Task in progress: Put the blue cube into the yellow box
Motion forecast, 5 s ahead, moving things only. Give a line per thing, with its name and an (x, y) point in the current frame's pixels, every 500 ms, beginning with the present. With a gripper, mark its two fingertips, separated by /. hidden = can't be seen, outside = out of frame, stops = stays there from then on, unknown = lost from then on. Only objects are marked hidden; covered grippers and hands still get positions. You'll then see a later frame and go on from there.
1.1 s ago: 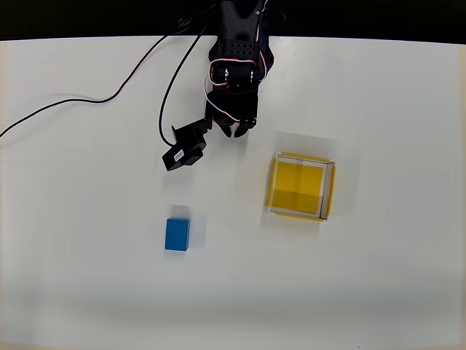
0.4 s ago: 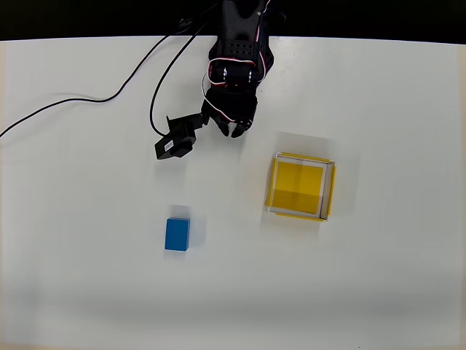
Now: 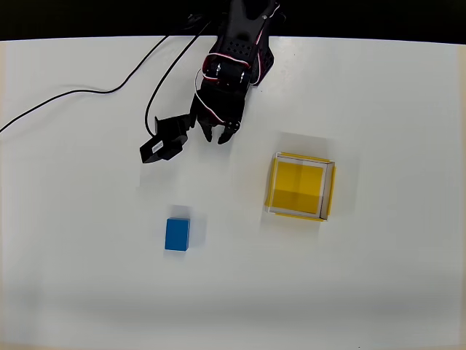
blue cube: (177, 234) (177, 234) (177, 234) (177, 234) (177, 234) (177, 234) (177, 234) (184, 237) (194, 241) (225, 238) (288, 223)
gripper: (210, 142)/(214, 143) (175, 162)/(203, 175) (148, 190)/(185, 211) (141, 213)/(180, 232) (150, 227)/(188, 243) (156, 233)/(192, 248) (159, 235)/(190, 249) (162, 235)/(184, 245) (175, 235)/(194, 241) (206, 254)/(228, 257) (279, 240)/(301, 235)

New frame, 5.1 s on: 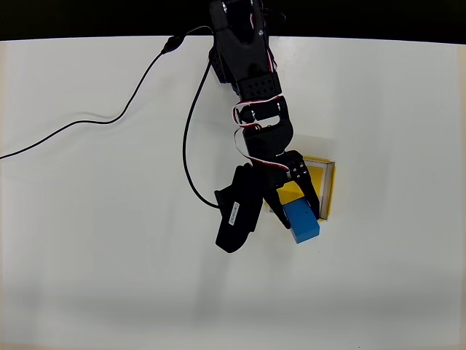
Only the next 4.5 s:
blue cube: (301, 220) (307, 195) (306, 191) stops
gripper: (290, 231)/(312, 225) (300, 202)/(320, 194) (291, 199)/(319, 190) (281, 221)/(304, 216) (231, 191)/(235, 191) (228, 169)/(228, 169) (229, 136)/(229, 136) stops

